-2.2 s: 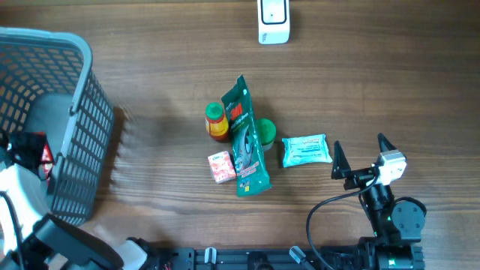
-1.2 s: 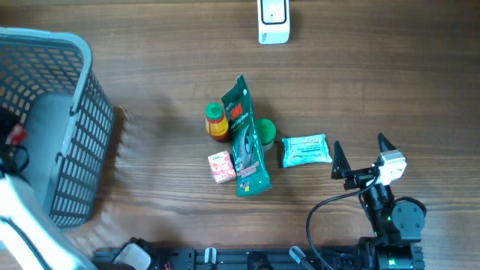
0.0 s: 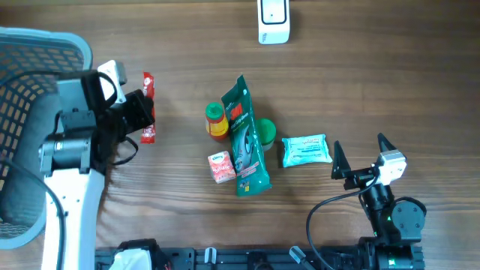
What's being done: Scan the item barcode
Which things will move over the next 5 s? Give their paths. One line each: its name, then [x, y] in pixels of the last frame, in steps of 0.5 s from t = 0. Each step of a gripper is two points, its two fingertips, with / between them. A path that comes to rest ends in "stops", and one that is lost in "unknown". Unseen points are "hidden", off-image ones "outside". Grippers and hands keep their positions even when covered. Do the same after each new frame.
red coffee stick sachet: [149, 108] [191, 129] [199, 137] stops
red sauce bottle with green cap: [217, 122] [217, 122] [221, 120] [227, 117] stops
robot's left gripper: [149, 102]/[150, 102] [187, 120]/[188, 120] [187, 137]/[213, 128] [136, 64]/[176, 50] [60, 23]/[128, 20] [6, 96]/[89, 93] outside/[35, 138] outside/[70, 185] [19, 188]/[85, 176] [76, 198]/[127, 188] [77, 199]/[128, 189]
robot's right gripper: [337, 142]/[377, 135] [337, 142]/[377, 135] [337, 142]/[377, 135] [337, 142]/[377, 135] [337, 142]/[377, 135] [339, 140]/[368, 138] [321, 153]/[325, 154] [329, 138]/[347, 159] [336, 144]/[354, 174] [325, 153]/[337, 181] [303, 143]/[313, 168]

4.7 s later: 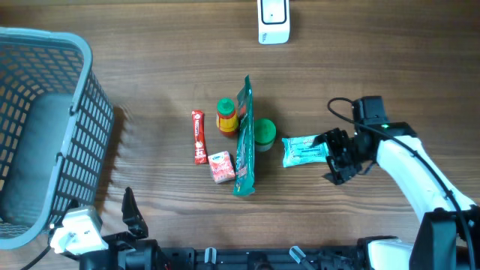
light blue wipes pack: [306, 150] [306, 150] [302, 140] [292, 145] [281, 149] [275, 149] [278, 159] [280, 122] [283, 87] [290, 97] [290, 75]
robot's right gripper: [311, 148]/[323, 174] [304, 150]/[310, 167] [307, 143]/[308, 144] [293, 124]/[293, 123] [284, 144]/[284, 144] [279, 144]/[279, 144] [284, 151]/[284, 151] [284, 97]/[284, 97] [295, 90]/[295, 90] [288, 110]/[288, 110] [304, 79]/[304, 79]

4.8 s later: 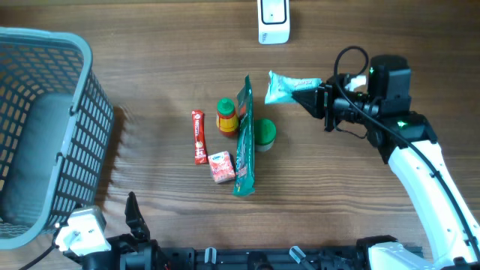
light blue wipes pack: [293, 89] [286, 56] [279, 23] [275, 3] hidden hidden hidden hidden hidden hidden hidden
green glove packet: [245, 137] [245, 137] [245, 137] [245, 137] [245, 137] [245, 137] [244, 137] [243, 139] [242, 142] [259, 145] [289, 167]
robot's right gripper: [294, 91]/[294, 92] [298, 40]/[298, 40] outside [309, 13]/[309, 13] outside outside [314, 71]/[341, 94] [237, 144]/[262, 137] [243, 148]/[243, 148] [266, 146]/[267, 147] [296, 161]/[296, 162]

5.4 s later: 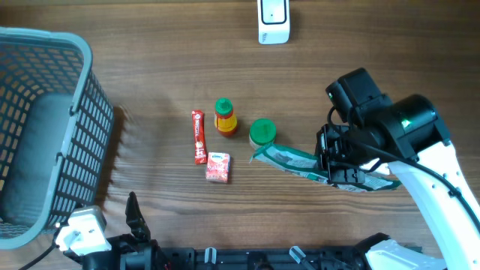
green glove packet: [324, 168] [311, 159] [307, 162] [313, 148] [324, 110] [338, 55] [300, 3] [292, 3] [303, 14] [393, 72] [447, 106]
robot's right gripper: [316, 167]/[316, 168] [301, 157]/[301, 158] [299, 159]/[299, 160] [304, 153]/[304, 154] [329, 107]/[329, 107] [334, 52]/[334, 53] outside outside outside [473, 100]/[473, 100] [430, 84]/[435, 119]

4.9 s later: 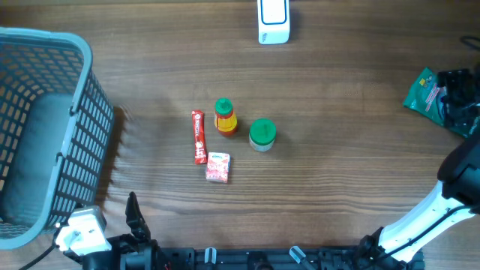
small jar with green lid: [263, 134] [263, 134] [263, 134] [266, 134] [290, 132] [303, 131] [301, 131] [297, 130] [297, 129] [292, 133] [285, 150]
robot's right gripper: [437, 87]/[443, 121] [352, 73]/[374, 103] [258, 117]/[275, 149] [255, 127]/[272, 142] [291, 111]/[329, 106] [294, 107]/[302, 141] [293, 122]/[306, 139] [279, 116]/[315, 115] [288, 107]/[322, 122] [282, 129]/[303, 137] [272, 153]/[296, 158]

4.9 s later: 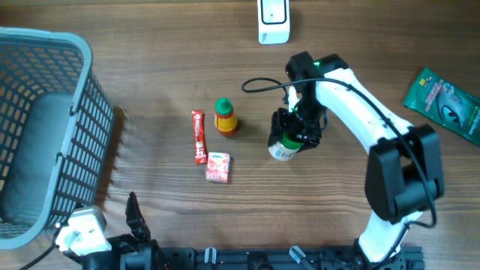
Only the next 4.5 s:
small jar with green lid: [285, 146] [286, 168] [271, 165] [280, 108] hidden [271, 22] hidden [448, 104] [473, 154] [478, 164]
robot's right gripper: [271, 145]/[294, 151] [268, 167]/[293, 170] [254, 164]/[274, 172] [268, 136]/[290, 137] [273, 67]/[297, 64] [266, 9]/[289, 4] [274, 2]/outside [444, 117]/[459, 138] outside [424, 69]/[433, 111]

